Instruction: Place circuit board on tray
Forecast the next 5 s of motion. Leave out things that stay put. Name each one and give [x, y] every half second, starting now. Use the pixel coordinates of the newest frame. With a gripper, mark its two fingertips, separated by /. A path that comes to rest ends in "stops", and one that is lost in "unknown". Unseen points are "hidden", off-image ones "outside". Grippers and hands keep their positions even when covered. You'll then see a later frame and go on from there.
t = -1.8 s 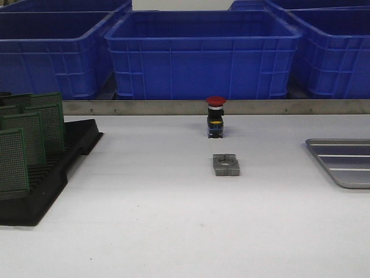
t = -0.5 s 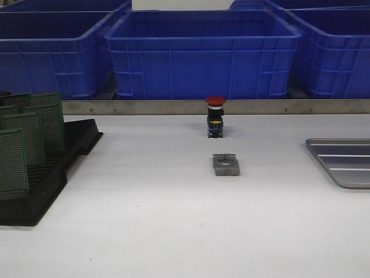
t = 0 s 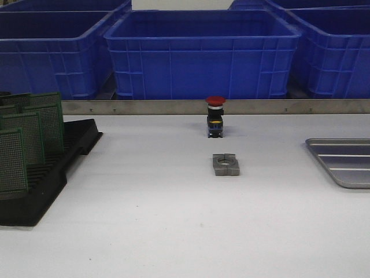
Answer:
green perforated circuit board: [6, 164] [6, 164] [6, 164] [6, 164] [5, 164] [28, 135] [66, 86] [158, 82] [199, 84] stops
robot's left gripper: outside outside outside outside [15, 142]/[4, 155] [6, 145]/[4, 146] [58, 61]/[58, 61] [170, 59]/[170, 59] [202, 58]/[202, 59] stops
robot's right gripper: outside outside outside outside outside outside outside outside outside outside [295, 78]/[314, 64]

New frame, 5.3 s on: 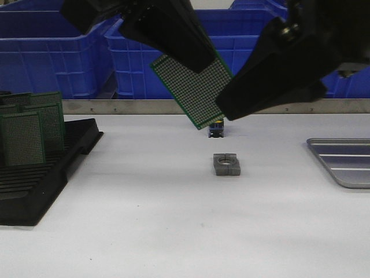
green perforated circuit board: [200, 83] [200, 85] [234, 73] [301, 107] [356, 147] [347, 160] stops
green perforated circuit board: [23, 140] [23, 140] [23, 140] [23, 140] [23, 140] [23, 140] [23, 140] [23, 140] [20, 139] [36, 109] [112, 80]
robot's left gripper: [202, 58]/[202, 59] [203, 58]/[202, 59] [193, 44]/[186, 59] [172, 41]/[166, 55] [170, 41]/[165, 55] [72, 58]/[59, 75] [34, 79]/[21, 94] [35, 114]/[22, 129] [31, 127]/[28, 130] [36, 94]/[36, 95] [122, 62]/[122, 62]
robot's right gripper: [234, 93]/[253, 78] [212, 90]/[214, 89] [227, 83]/[227, 83] [355, 103]/[356, 103] [360, 135]/outside [363, 102]/outside [363, 100]/outside [363, 100]/outside [363, 100]/outside [363, 82]/outside [266, 52]/[285, 47]

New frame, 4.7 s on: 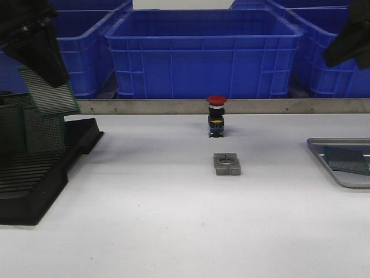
green perforated circuit board: [49, 89] [155, 74] [186, 74] [200, 72] [258, 79] [340, 116] [369, 150] [369, 158] stops
robot's left gripper: [57, 79]/[57, 79] [160, 54]/[159, 55] [206, 51]/[206, 52] [207, 50]/[206, 51] [186, 31]/[181, 39] [168, 27]/[164, 33] [144, 17]/[147, 16] outside outside outside outside
robot's right gripper: [342, 56]/[369, 61] [231, 58]/[248, 50] [213, 68]/[229, 62] [218, 69]/[218, 69] [256, 74]/[256, 74] outside [368, 86]/outside outside outside outside outside

